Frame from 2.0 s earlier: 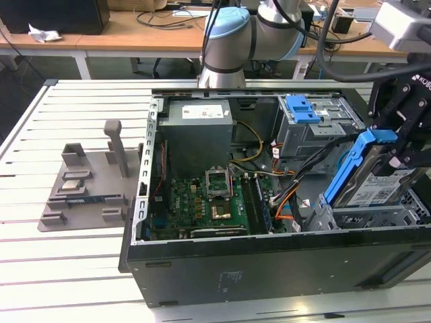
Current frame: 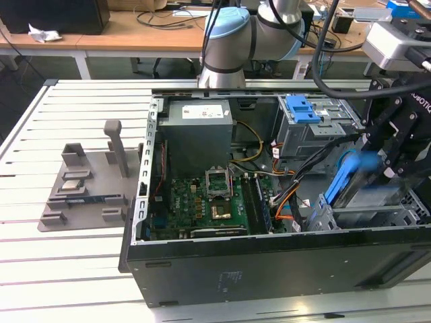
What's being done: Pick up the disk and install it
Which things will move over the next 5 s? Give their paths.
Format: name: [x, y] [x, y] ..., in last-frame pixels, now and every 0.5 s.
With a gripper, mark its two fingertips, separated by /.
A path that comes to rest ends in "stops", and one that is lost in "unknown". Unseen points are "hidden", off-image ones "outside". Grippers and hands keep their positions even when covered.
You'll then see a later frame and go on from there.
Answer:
hard drive in blue caddy: [359, 191] [355, 201] [351, 212] [349, 216] stops
gripper: [365, 164]/[376, 180] [364, 161]/[377, 182] [371, 172]/[372, 172] [385, 171]/[385, 171] [406, 170]/[407, 170] [411, 164]/[411, 165] [389, 161]/[389, 161] [378, 152]/[378, 152] [376, 150]/[376, 151] [376, 150]/[377, 151] [373, 146]/[380, 155]

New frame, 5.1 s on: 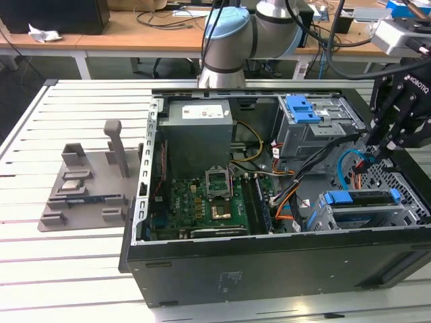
multicolored SATA power cable: [360, 172] [360, 172] [360, 172] [360, 172] [359, 171] [358, 170] [358, 172] [359, 174] [360, 176] [361, 178] [362, 180]
gripper: [373, 146]/[380, 155] [371, 146]/[379, 158] [369, 150]/[377, 161] [369, 152]/[378, 163] [369, 152]/[377, 163] [372, 156]/[374, 159] [372, 156]/[374, 159] [373, 161]/[375, 164] [377, 169]/[380, 172] [381, 179]/[384, 183] [380, 184]/[383, 188]

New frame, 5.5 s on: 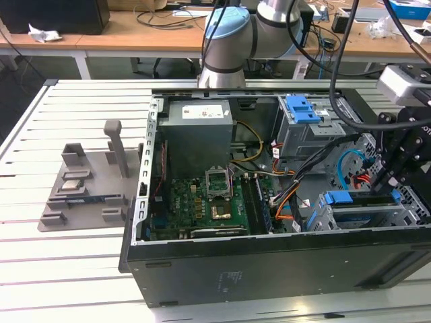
gripper: [380, 186]/[382, 189] [378, 185]/[380, 188] [378, 185]/[380, 188] [377, 185]/[380, 189] [376, 187]/[378, 191] [375, 188]/[378, 192] [374, 186]/[379, 194] [378, 178]/[385, 189] [388, 173]/[389, 173] [392, 168]/[392, 168] [392, 168]/[393, 168]

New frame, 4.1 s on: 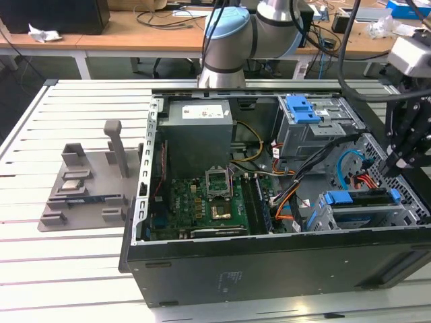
gripper: [390, 171]/[390, 171] [392, 168]/[392, 168] [392, 168]/[393, 168] [389, 163]/[396, 173] [381, 155]/[391, 168] [365, 155]/[374, 168] [364, 156]/[373, 170] [367, 162]/[369, 165] [367, 162]/[369, 165] [371, 169]/[373, 173] [369, 176]/[371, 179]

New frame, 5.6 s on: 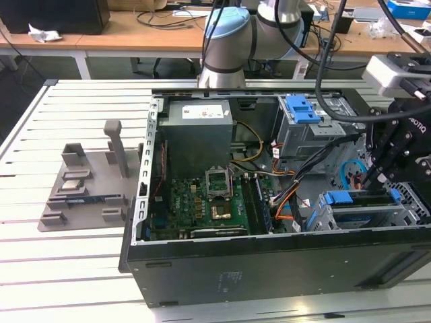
gripper: [370, 184]/[372, 187] [369, 189]/[371, 192] [368, 192]/[370, 195] [369, 192]/[371, 195] [371, 191]/[373, 194] [372, 191]/[374, 194] [372, 192]/[374, 195] [371, 193]/[373, 196] [369, 190]/[371, 194] [367, 187]/[369, 190] [364, 185]/[367, 188]

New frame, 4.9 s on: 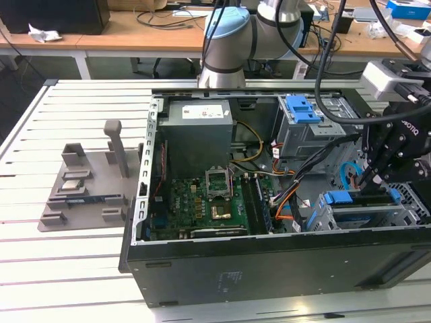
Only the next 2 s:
gripper: [365, 185]/[367, 188] [364, 186]/[366, 190] [363, 186]/[366, 190] [368, 174]/[373, 181] [378, 161]/[378, 162]

